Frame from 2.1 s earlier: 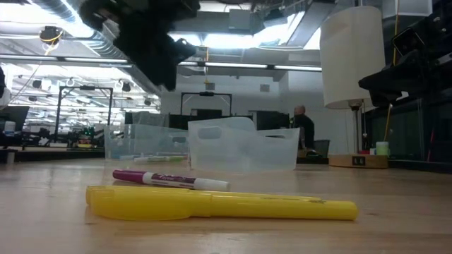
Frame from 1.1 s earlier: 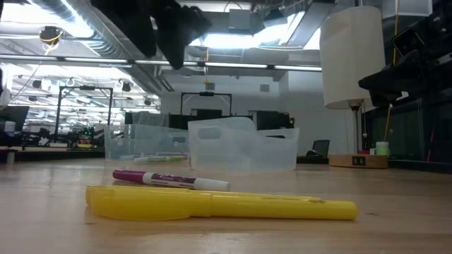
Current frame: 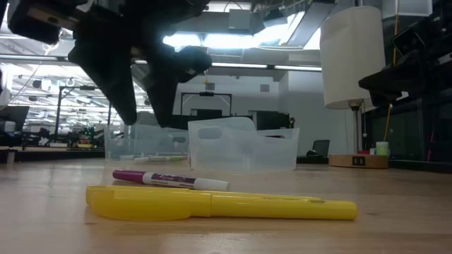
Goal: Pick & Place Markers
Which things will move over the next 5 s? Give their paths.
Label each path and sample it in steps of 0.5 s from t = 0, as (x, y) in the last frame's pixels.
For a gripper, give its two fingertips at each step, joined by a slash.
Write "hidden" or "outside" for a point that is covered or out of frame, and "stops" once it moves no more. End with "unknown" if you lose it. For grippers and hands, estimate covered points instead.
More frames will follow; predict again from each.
purple and white marker: (171, 181) (171, 181) (171, 181) (171, 181) (171, 181) (167, 181) (164, 178) (162, 173) (159, 169) (179, 132) (201, 94)
robot's left gripper: (164, 126)/(134, 124) (162, 143)/(133, 143) (166, 161)/(139, 164) (167, 169)/(140, 173) (158, 181)/(130, 185) (147, 182)/(138, 184) (141, 183)/(136, 184) (140, 181)/(136, 182) (138, 169)/(134, 169) (158, 142)/(155, 141) (188, 99)/(186, 99)

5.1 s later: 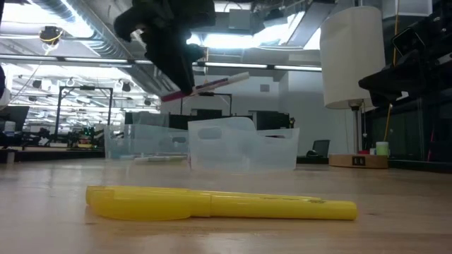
purple and white marker: (205, 87) (201, 87) (179, 98) (156, 107) (150, 111) (154, 123) (156, 131) (157, 132) (156, 147) (155, 156) (155, 156)
robot's left gripper: (191, 95)/(189, 94) (194, 90)/(193, 90) (172, 100)/(172, 100) (148, 107)/(149, 107) (142, 110)/(143, 110) (148, 122)/(149, 121) (151, 129)/(152, 128) (150, 129)/(153, 128) (150, 129)/(154, 128) (150, 127)/(155, 126) (158, 114)/(158, 114)

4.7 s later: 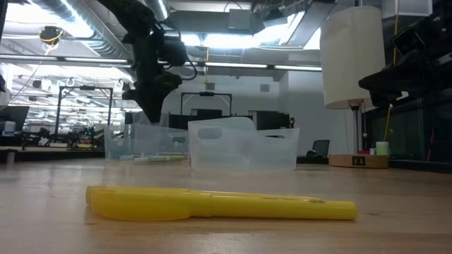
robot's left gripper: (152, 122)/(155, 122) (161, 108)/(161, 108) (167, 95)/(167, 94) (173, 66)/(172, 66) (198, 27)/(198, 27) (226, 0)/outside outside (149, 86)/(123, 59) (164, 110)/(141, 91) (216, 98)/(204, 79) (203, 148)/(192, 142)

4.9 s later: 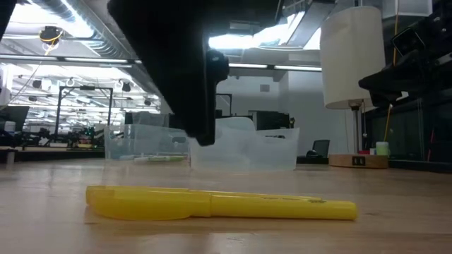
yellow highlighter: (203, 200) (202, 200) (200, 200) (198, 200) (205, 198) (208, 195) (207, 194) (205, 194) (206, 178) (233, 136) (254, 104)
yellow highlighter: (222, 207) (221, 207) (217, 209) (213, 210) (213, 213) stops
robot's left gripper: (206, 141)/(196, 133) (199, 158)/(186, 155) (201, 175)/(188, 176) (195, 194)/(181, 201) (194, 198)/(180, 206) (183, 200)/(178, 204) (179, 202)/(176, 203) (176, 203)/(174, 204) (188, 178)/(186, 179) (224, 143)/(224, 142) (247, 101)/(247, 100)

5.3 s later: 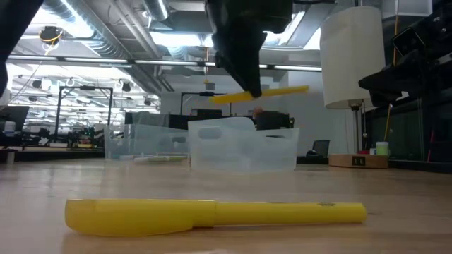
yellow highlighter: (259, 94) (252, 99) (244, 110) (234, 123) (236, 128) (235, 158) (235, 164) stops
robot's left gripper: (252, 98)/(253, 97) (248, 99)/(249, 98) (239, 112)/(241, 112) (229, 125)/(231, 124) (233, 124)/(237, 123) (233, 124)/(237, 123) (245, 112)/(251, 108) (262, 88)/(270, 76) (264, 66)/(268, 45) (233, 13)/outside (220, 21)/outside

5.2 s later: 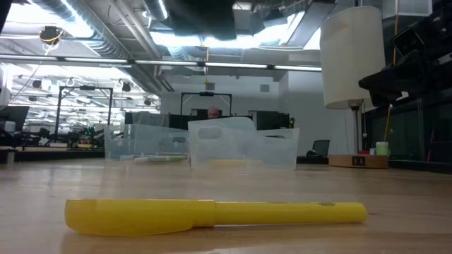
yellow highlighter: (213, 214) (213, 214) (213, 214) (213, 214) (213, 214) (213, 214) (210, 213) (205, 210) (201, 207) (207, 166) (237, 126)
robot's left gripper: (228, 41)/outside (234, 122)/(246, 103) (204, 136)/(211, 119) (206, 184)/(214, 186) (211, 198)/(220, 206) (221, 215)/(230, 228) (196, 223)/(198, 235) (191, 227)/(191, 229) (193, 214)/(194, 216) (213, 169)/(214, 169) (256, 112)/(258, 111)

